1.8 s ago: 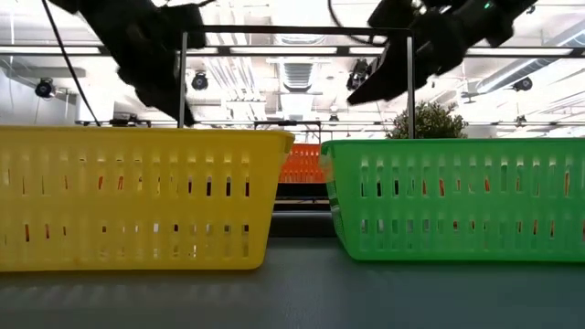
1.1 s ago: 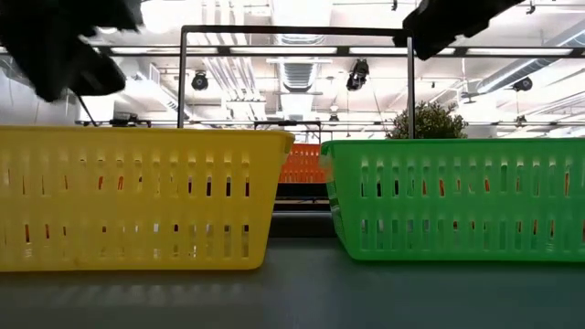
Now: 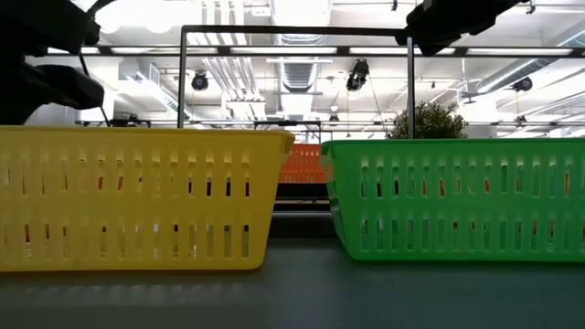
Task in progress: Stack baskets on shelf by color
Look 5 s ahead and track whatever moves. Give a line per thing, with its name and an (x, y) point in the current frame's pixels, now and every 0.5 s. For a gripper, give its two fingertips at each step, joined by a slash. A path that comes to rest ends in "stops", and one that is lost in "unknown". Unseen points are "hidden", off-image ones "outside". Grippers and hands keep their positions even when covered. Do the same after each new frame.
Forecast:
orange plastic basket: (57, 203) (57, 203) (78, 133) (151, 112) (225, 92) (272, 93) (279, 119) (279, 123) (281, 152) (282, 159) (282, 159)
robot's left gripper: outside outside (56, 115)/(56, 115) (178, 38)/(178, 38) (259, 42)/(259, 42) (278, 88)/(278, 88) (283, 114)/(283, 114) (283, 116)/(283, 116) (277, 104)/(277, 103) (204, 103)/(200, 103) (221, 146)/(221, 146)
robot's right gripper: (402, 38)/(402, 38) (405, 43)/(405, 43) (405, 44)/(405, 44) (405, 47)/(405, 47) (405, 47)/(405, 47) (406, 49)/(406, 49) (407, 51)/(407, 51) (407, 52)/(407, 52) (407, 51)/(407, 51) (400, 59)/(400, 59) (398, 59)/(398, 59)

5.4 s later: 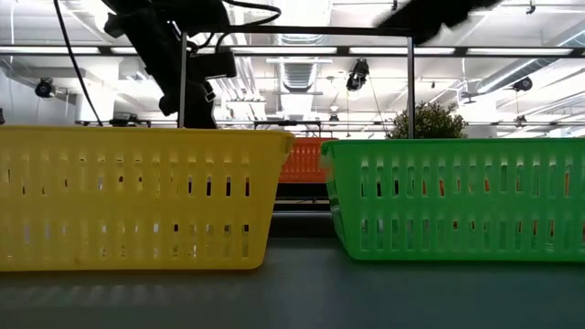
yellow plastic basket: (128, 198) (128, 198) (128, 198) (128, 198) (128, 198) (128, 198) (128, 198) (128, 198) (128, 198) (102, 165) (114, 0)
robot's left gripper: (220, 146)/(220, 146) (222, 113)/(222, 113) (220, 92)/(220, 92) (218, 85)/(218, 85) (216, 87)/(216, 87) (213, 82)/(212, 82) (204, 70)/(203, 70) (198, 67)/(198, 67) (198, 64)/(198, 64) (199, 55)/(199, 55) (201, 53)/(201, 53)
robot's right gripper: (372, 23)/(372, 23) outside outside outside outside/(556, 63) outside/(408, 5) outside (210, 92)/(216, 98) (204, 144)/(210, 144) (177, 122)/(177, 122) outside

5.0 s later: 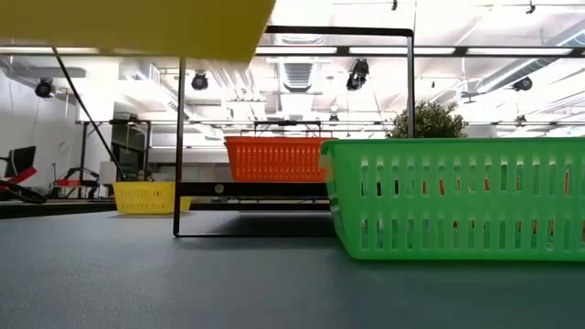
yellow plastic basket: (114, 0) hidden hidden (390, 43) (409, 85) (413, 99) (415, 107) (412, 121) (413, 141) (415, 153) (416, 153)
robot's right gripper: outside outside outside (429, 28)/(429, 28) (451, 77)/(451, 77) (453, 86)/(453, 86) (456, 91)/(456, 91) (452, 103)/(452, 103) (457, 108)/(451, 109) (453, 80)/(439, 85) (399, 81)/(397, 82)

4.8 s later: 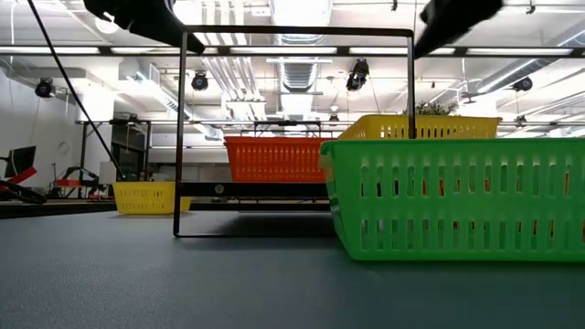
yellow plastic basket: (416, 153) (416, 153) (420, 152) (420, 152) (402, 152) (359, 152) (315, 152) (292, 152) (281, 152) (274, 152) (269, 152)
black metal shelf: (294, 133) (294, 133) (294, 133) (294, 133) (292, 133) (285, 133) (279, 133) (276, 133) (276, 133) (272, 133) (266, 133)
robot's left gripper: (202, 47)/(202, 47) (203, 46)/(203, 46) (203, 47)/(202, 47) (202, 48)/(202, 48) (202, 47)/(202, 47) (190, 69)/(190, 69) (162, 111)/(161, 111) (165, 115)/(165, 115) (178, 127)/(177, 127) (190, 137)/(189, 137) (187, 142)/(186, 142)
robot's right gripper: (417, 54)/(411, 59) (392, 115)/(392, 115) (374, 134)/(374, 134) (458, 101)/(458, 101) (460, 126)/(460, 126) (431, 103)/(431, 103) (392, 144)/(392, 145) (356, 123)/(356, 123) (362, 124)/(362, 124) (349, 136)/(349, 136) (356, 129)/(356, 129)

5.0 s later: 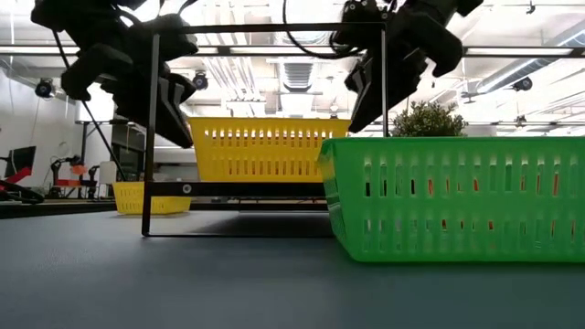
yellow plastic basket: (153, 197) (153, 197) (153, 197) (153, 197) (153, 197) (153, 193) (161, 157) (200, 80) (231, 41) (250, 46) (269, 69)
robot's left gripper: (187, 142)/(186, 142) (183, 121)/(182, 121) (185, 98)/(185, 98) (154, 148)/(154, 148) (158, 168)/(153, 171) (161, 188)/(156, 192) (160, 147)/(160, 147) (186, 44)/(185, 44) (179, 17)/(179, 17) (188, 38)/(188, 38) (207, 63)/(207, 63)
robot's right gripper: (356, 129)/(356, 129) (390, 99)/(390, 99) (394, 70)/(394, 70) (393, 40)/(393, 40) (393, 39)/(393, 39) (395, 41)/(395, 41) (396, 43)/(396, 43) (397, 45)/(397, 45) (397, 47)/(397, 47) (398, 49)/(398, 49) (401, 53)/(400, 54)

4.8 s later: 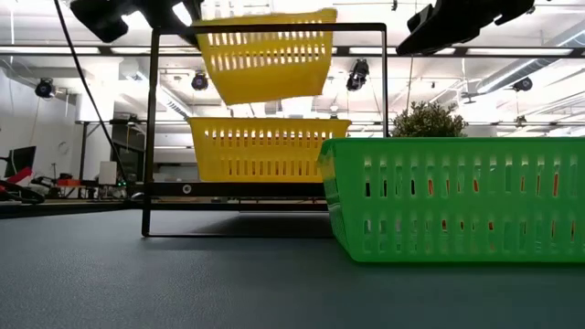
yellow plastic basket: (269, 152) (269, 152) (264, 152) (259, 152) (263, 152) (267, 152) (271, 152) (269, 152) (261, 152) stops
yellow plastic basket: (266, 57) (274, 88) (268, 104) (262, 120) (265, 129) (268, 138) (271, 145) (269, 145) (261, 145) stops
robot's left gripper: (205, 49)/(205, 49) (211, 77)/(211, 77) (200, 74)/(200, 74) (198, 101)/(193, 103) (205, 94)/(200, 97) (203, 79)/(199, 81) (168, 120)/(168, 120) (178, 132)/(178, 132) (171, 139)/(171, 139) (179, 136)/(179, 137) (193, 140)/(193, 140)
robot's right gripper: (399, 50)/(399, 50) (402, 53)/(402, 53) (402, 54)/(402, 54) (402, 54)/(402, 54) (402, 54)/(402, 54) (404, 56)/(404, 57) (394, 86)/(394, 86) (364, 134)/(364, 134) (338, 135)/(338, 135) (345, 132)/(345, 132) (349, 118)/(349, 118)

